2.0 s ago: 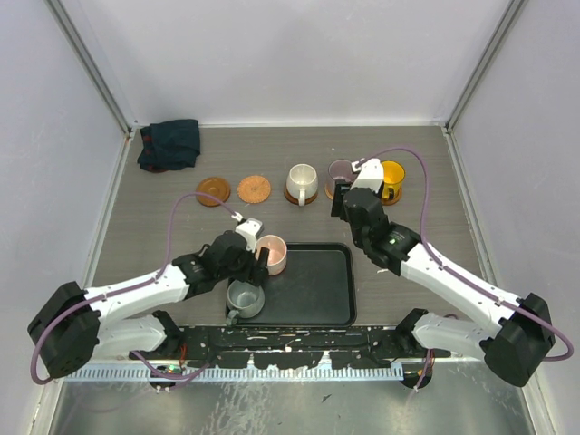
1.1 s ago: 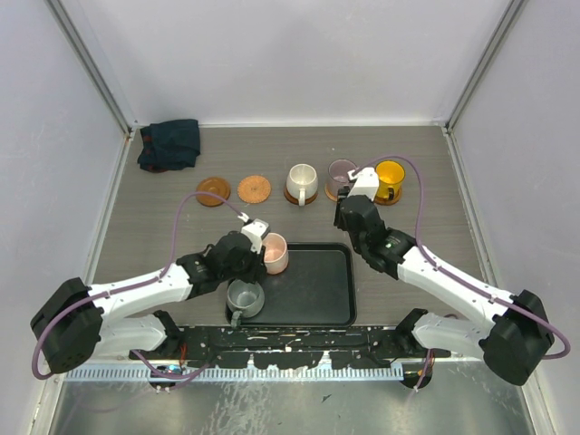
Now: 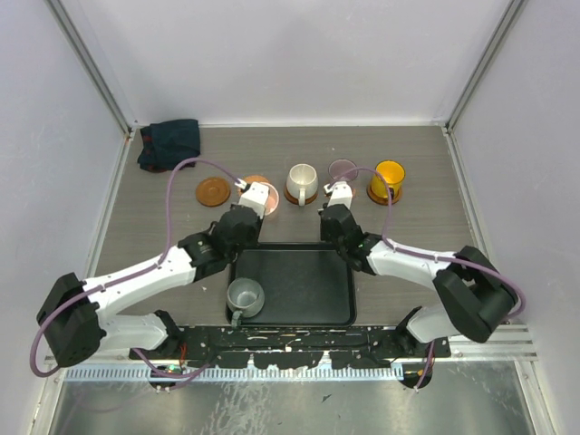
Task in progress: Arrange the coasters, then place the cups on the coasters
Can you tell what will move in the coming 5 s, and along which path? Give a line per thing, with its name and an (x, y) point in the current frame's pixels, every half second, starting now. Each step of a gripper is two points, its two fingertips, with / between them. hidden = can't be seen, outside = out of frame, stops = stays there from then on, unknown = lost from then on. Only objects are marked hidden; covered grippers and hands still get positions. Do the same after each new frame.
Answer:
pink mug: (263, 199) (247, 185) (250, 179) (256, 177) (256, 177) (255, 177) (255, 177) (254, 178) hidden hidden (251, 180)
robot's left gripper: (253, 218)/(257, 220) (235, 206)/(240, 206) (248, 193)/(253, 193) (247, 190)/(251, 190) (248, 190)/(252, 190) (249, 192)/(253, 192) (251, 192)/(255, 192) (251, 193)/(255, 193) (239, 197)/(262, 196) (231, 194)/(262, 192) (220, 233)/(253, 240)

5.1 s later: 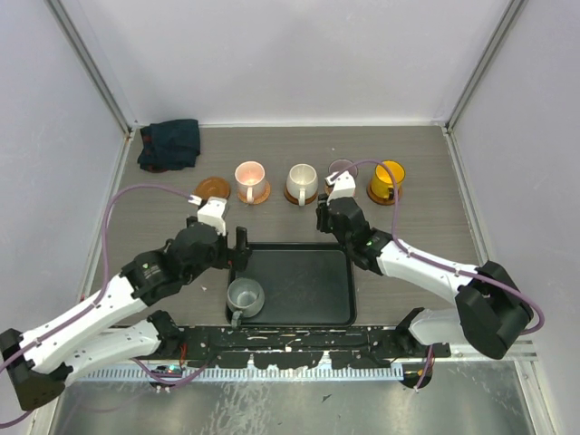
grey mug: (245, 299) (245, 299) (245, 299) (245, 298) (249, 295) (250, 291) (247, 267) (224, 240) (206, 212) (211, 188) (214, 181)
robot's left gripper: (218, 242)/(250, 249) (225, 279)/(256, 289) (222, 304)/(253, 314) (229, 310)/(248, 316) (239, 312)/(242, 313) (237, 307)/(241, 309) (235, 283)/(240, 285) (215, 255)/(220, 256) (201, 231)/(206, 231) (208, 204)/(212, 204) (211, 191)/(215, 191)
robot's right gripper: (317, 210)/(326, 209) (314, 212)/(335, 208) (314, 210)/(336, 207) (314, 211)/(336, 208) (315, 214)/(336, 211) (316, 219)/(331, 217) (312, 223)/(324, 221) (307, 232)/(317, 229) (312, 222)/(322, 220) (328, 215)/(339, 213) (330, 218)/(341, 216)

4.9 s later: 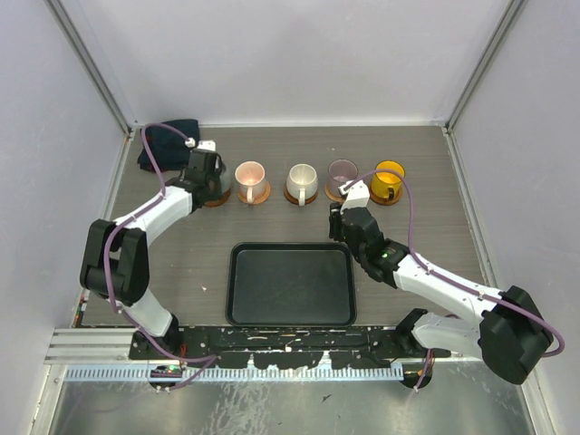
robot's left gripper: (211, 192)/(216, 191) (209, 194)/(213, 194) (208, 195)/(212, 195) (207, 197)/(211, 197) (205, 198)/(210, 197) (198, 199)/(215, 197) (188, 195)/(210, 191) (178, 202)/(206, 197) (151, 213)/(184, 200) (147, 226)/(179, 210) (125, 237)/(157, 217)
robot's right gripper: (330, 218)/(341, 216) (329, 219)/(340, 217) (328, 221)/(339, 219) (328, 222)/(338, 220) (327, 223)/(337, 221) (326, 223)/(337, 221) (326, 223)/(337, 221) (335, 212)/(352, 210) (381, 193)/(408, 202) (410, 198)/(439, 215) (432, 199)/(458, 219)

